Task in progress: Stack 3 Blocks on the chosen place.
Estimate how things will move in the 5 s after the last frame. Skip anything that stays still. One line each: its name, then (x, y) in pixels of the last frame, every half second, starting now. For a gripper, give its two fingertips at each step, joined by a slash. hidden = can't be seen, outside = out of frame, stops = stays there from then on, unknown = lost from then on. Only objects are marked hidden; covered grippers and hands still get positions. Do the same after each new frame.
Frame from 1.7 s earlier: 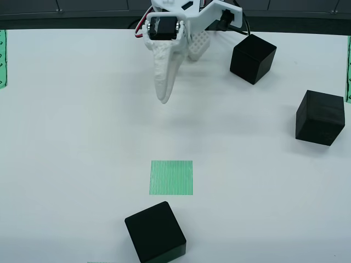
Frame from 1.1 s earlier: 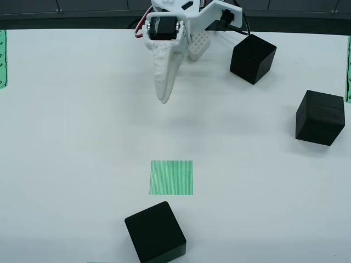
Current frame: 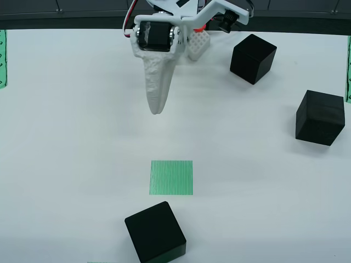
black cube: (156, 233) (156, 233) (156, 233) (156, 234) (157, 234) (158, 236) (158, 241) stops
gripper: (159, 114)/(159, 114) (143, 146)/(143, 147) (140, 175)/(146, 194) (145, 199)/(154, 230) (154, 209)/(168, 246) (157, 218)/(173, 257) (159, 221)/(169, 245) (157, 215)/(171, 245) (152, 208)/(166, 241) (154, 219)/outside (160, 224)/outside

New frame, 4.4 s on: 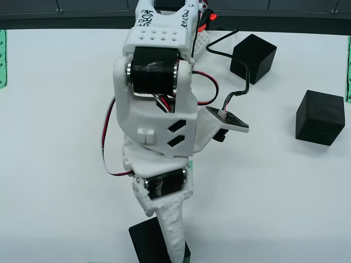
black cube: (160, 242) (160, 242) (158, 246) (158, 242) (159, 203) (162, 170) (168, 166) (169, 168) stops
gripper: (153, 218)/outside (160, 224)/outside (160, 230)/outside (158, 228)/(174, 260) (154, 182)/(159, 215) (171, 149)/(171, 179) (179, 145)/(179, 175) (179, 149)/(179, 179) (180, 149)/(180, 186) (226, 122)/(263, 149) (266, 93)/(320, 102)

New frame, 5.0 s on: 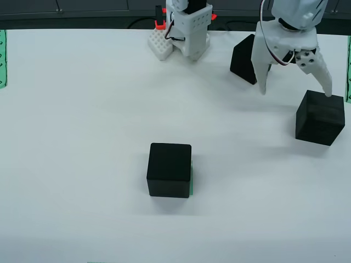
black cube: (320, 117) (320, 117) (314, 116) (308, 115) (300, 112) (217, 132) (164, 134) (167, 142) (170, 145) (172, 147) (172, 147)
gripper: (266, 93)/(320, 102) (287, 106)/(341, 113) (292, 111)/(342, 118) (290, 110)/(323, 115) (285, 103)/(322, 116) (216, 117)/(233, 143) (167, 119)/(168, 148) (169, 126)/(172, 157) (171, 130)/(175, 161) (175, 131)/(181, 169) (179, 129)/(195, 166)

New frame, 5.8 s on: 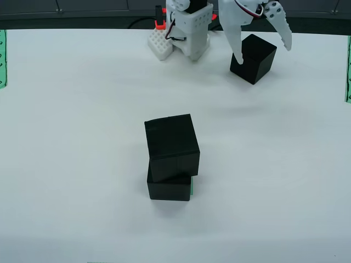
black cube: (253, 59) (253, 59) (253, 59) (253, 59) (253, 60) (266, 74) (280, 84) (268, 89) (240, 85) (216, 87) (193, 97)
gripper: (243, 63)/(282, 56) (244, 54)/(277, 42) (242, 54)/(270, 41) (243, 60)/(270, 47) (242, 62)/(261, 52) (249, 68)/(271, 59) (266, 81)/(301, 80) (249, 86)/(288, 81) (223, 77)/(266, 69) (167, 80)/(211, 80) (140, 96)/(183, 100)

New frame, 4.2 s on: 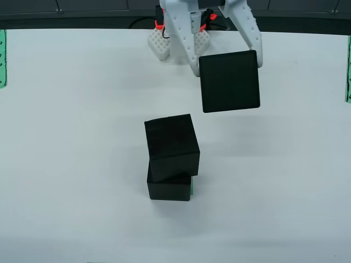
black cube: (229, 82) (207, 91) (184, 101) (166, 109) (166, 118) (164, 119) (162, 119) stops
gripper: (203, 79)/(246, 74) (148, 86)/(192, 89) (141, 96)/(184, 100) (141, 101)/(183, 105) (141, 113)/(183, 117) (139, 116)/(179, 121) (136, 114)/(192, 123) (138, 63)/(186, 70) (162, 28)/(162, 28) (179, 86)/(179, 86) (183, 106)/(183, 106)

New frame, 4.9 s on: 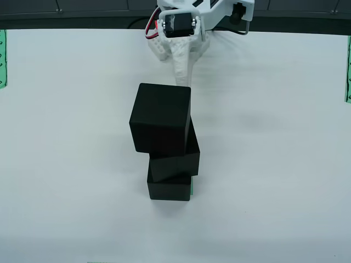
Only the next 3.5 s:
gripper: (183, 105)/(183, 105) (181, 106)/(181, 106) (178, 106)/(178, 106) (178, 106)/(178, 106) (178, 106)/(178, 106) (177, 106)/(177, 106) (170, 106)/(170, 106) (172, 106)/(172, 106)

